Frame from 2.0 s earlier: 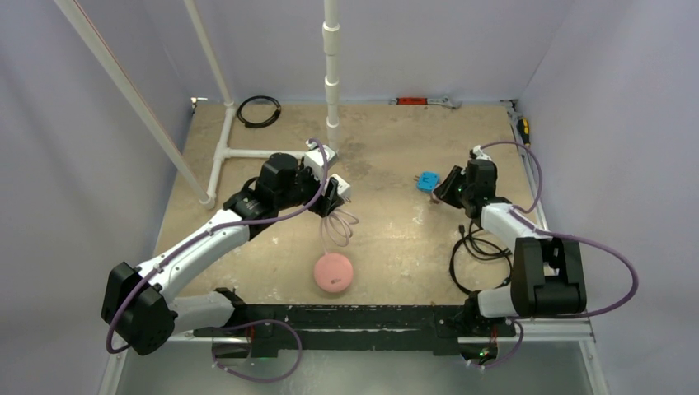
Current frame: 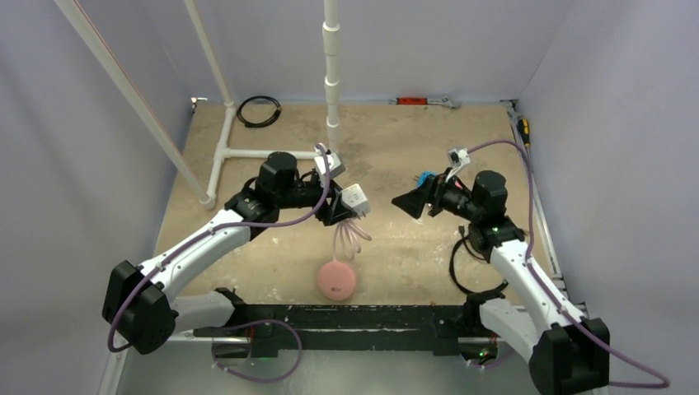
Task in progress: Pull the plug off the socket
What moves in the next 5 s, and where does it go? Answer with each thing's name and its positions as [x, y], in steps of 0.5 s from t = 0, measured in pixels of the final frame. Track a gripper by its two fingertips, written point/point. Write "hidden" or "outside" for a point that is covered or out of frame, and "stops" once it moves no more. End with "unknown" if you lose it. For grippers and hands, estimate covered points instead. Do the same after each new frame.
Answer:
white cube socket: [354, 200] [355, 200] [357, 200] [358, 201] [360, 201] [361, 201] [362, 202] [364, 202] stops
robot's left gripper: [348, 195]/[356, 212] [357, 208]/[363, 228] [357, 209]/[364, 229] [356, 207]/[363, 228] [345, 192]/[358, 228] [344, 190]/[356, 225] [353, 202]/[361, 229] [356, 203]/[363, 228] [358, 204]/[365, 228] [361, 206]/[367, 226] [365, 211]/[368, 223]
robot's right gripper: [393, 199]/[409, 192] [375, 204]/[385, 206] [362, 211]/[368, 215] [361, 211]/[365, 216] [364, 204]/[368, 208] [372, 200]/[376, 204] [374, 198]/[378, 202] stops

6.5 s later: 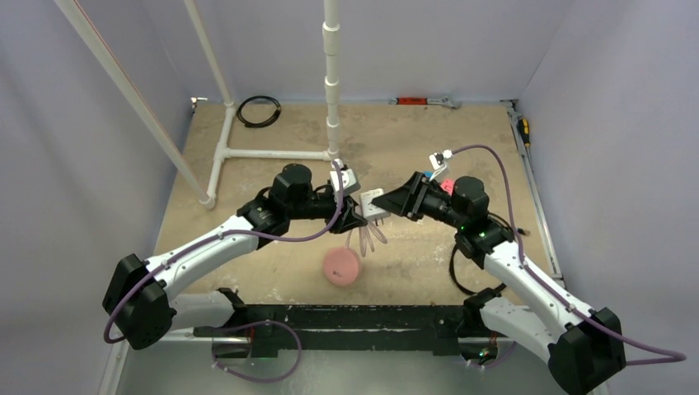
robot's left gripper: [362, 209]/[366, 219] [362, 221]/[366, 232] [360, 224]/[363, 236] [362, 217]/[365, 229] [361, 219]/[365, 230] [365, 220]/[368, 232] [363, 227]/[366, 239] [363, 218]/[366, 229] [366, 224]/[369, 236] [365, 237]/[368, 250] [364, 229]/[367, 240]
robot's right gripper: [374, 200]/[383, 202] [371, 206]/[380, 208] [368, 211]/[378, 214] [370, 206]/[378, 208] [366, 207]/[374, 209] [362, 211]/[369, 212] [360, 217]/[369, 217] [364, 212]/[372, 212] [365, 215]/[374, 214] [362, 226]/[371, 225] [363, 220]/[372, 219]

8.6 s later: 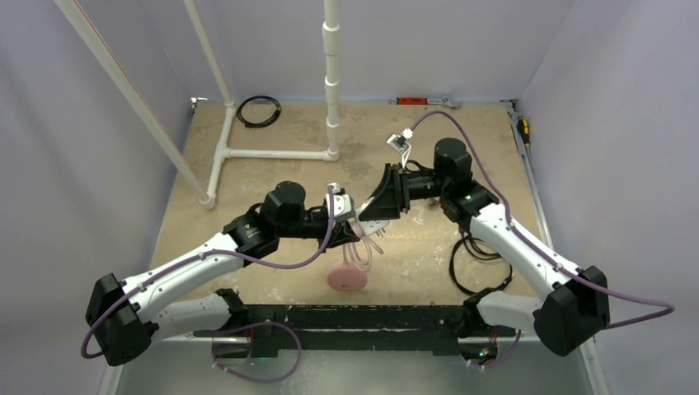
white cube socket: [370, 222] [368, 221] [366, 219] [364, 218] [362, 217] [359, 216] [357, 215] [355, 214] [353, 213] [350, 212] [347, 209]
robot's left gripper: [360, 235]/[361, 238] [359, 235]/[359, 237] [353, 215]/[354, 216] [355, 217]/[357, 218] [357, 218]/[358, 218] [355, 214]/[359, 217] [333, 185]/[348, 211] [342, 187]/[348, 218] [345, 193]/[347, 209] [346, 198]/[349, 209] [355, 204]/[357, 210]
robot's right gripper: [360, 214]/[360, 208] [366, 186]/[382, 180] [394, 186]/[413, 182] [359, 227]/[377, 222] [360, 209]/[380, 204] [367, 209]/[370, 208] [369, 222]/[371, 218] [363, 240]/[364, 236] stops

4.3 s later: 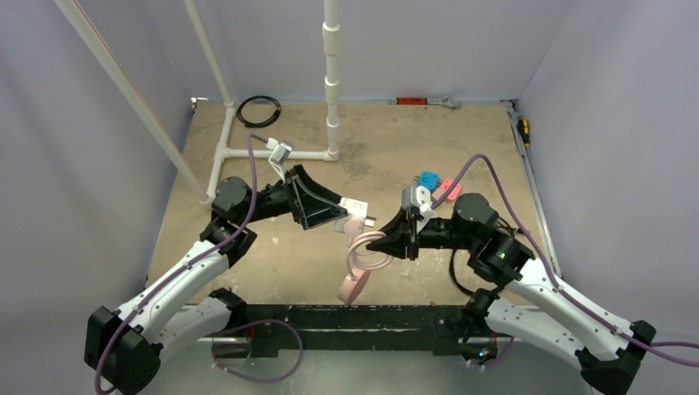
white cube socket: [352, 213] [348, 210] [345, 208] [342, 206] [338, 203] [335, 201] [332, 198] [332, 195] [331, 198] [328, 199] [325, 198]
robot's left gripper: [344, 197]/[346, 209] [354, 204]/[357, 212] [353, 200]/[356, 206] [331, 189]/[345, 194] [326, 185]/[341, 189] [325, 184]/[341, 189] [323, 183]/[338, 189] [327, 182]/[342, 189] [323, 185]/[339, 191] [319, 186]/[335, 191] [316, 184]/[332, 190]
robot's right gripper: [367, 243]/[367, 238] [365, 244]/[365, 239] [365, 237]/[367, 231] [366, 212]/[387, 196] [341, 210]/[358, 204] [332, 204]/[345, 199] [334, 203]/[344, 201] [340, 203]/[349, 200] [332, 206]/[345, 204] [335, 208]/[336, 208] [336, 202]/[358, 196]

